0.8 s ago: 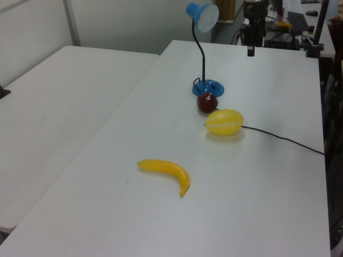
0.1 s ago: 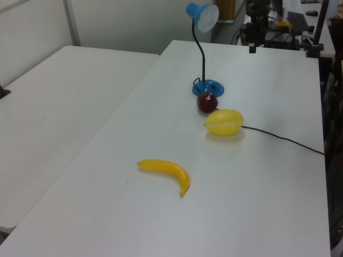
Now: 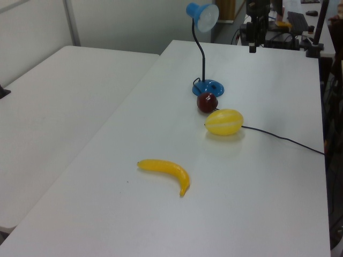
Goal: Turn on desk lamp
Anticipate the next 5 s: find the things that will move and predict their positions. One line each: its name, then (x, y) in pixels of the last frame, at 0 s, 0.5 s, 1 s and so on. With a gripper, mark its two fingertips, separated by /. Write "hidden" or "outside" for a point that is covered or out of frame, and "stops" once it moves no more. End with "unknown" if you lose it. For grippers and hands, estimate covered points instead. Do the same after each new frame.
gripper: (263, 45)/(254, 53) (254, 48)/(248, 54) (234, 60)/(234, 60) (222, 67)/(222, 67) (219, 73)/(219, 73) (216, 79)/(216, 79) (215, 83)/(215, 83) (214, 86)/(214, 86) (213, 86)/(213, 86) (214, 80)/(214, 81) (229, 67)/(229, 67)

